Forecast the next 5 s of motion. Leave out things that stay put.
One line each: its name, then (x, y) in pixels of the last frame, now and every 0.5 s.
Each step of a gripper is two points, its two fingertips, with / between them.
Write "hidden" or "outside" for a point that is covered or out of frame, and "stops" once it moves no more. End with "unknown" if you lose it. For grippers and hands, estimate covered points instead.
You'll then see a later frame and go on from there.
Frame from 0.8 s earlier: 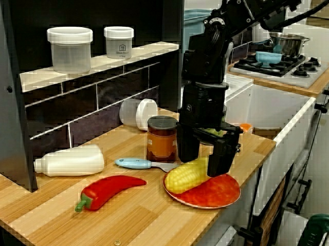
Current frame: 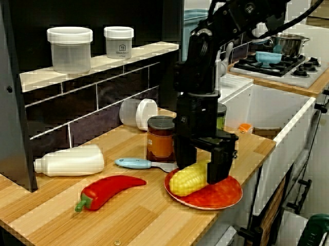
yellow toy corn cob: (196, 177) (194, 175) (193, 172) (184, 171) (174, 169) (167, 181) (159, 205) (149, 235) (145, 235) (143, 230) (143, 230)
black robot gripper: (187, 168)/(217, 181) (184, 170)/(211, 184) (180, 172)/(205, 186) (171, 170)/(195, 185) (162, 168)/(186, 185) (154, 178)/(178, 198) (146, 203)/(170, 220) (137, 236)/(162, 242) (133, 237)/(160, 245) (132, 231)/(159, 245) (132, 230)/(159, 245)

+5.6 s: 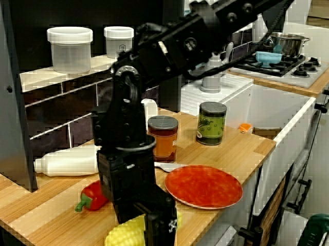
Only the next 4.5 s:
yellow toy corn cob: (142, 230) (142, 228) (141, 227) (143, 220) stops
black robot gripper: (132, 230)/(160, 245) (133, 212)/(160, 229) (133, 193)/(159, 211) (141, 183)/(163, 200) (142, 176)/(158, 192) (142, 169)/(154, 184) (139, 168)/(153, 183) (140, 166)/(154, 180) (142, 163)/(156, 176) (144, 160)/(157, 172)

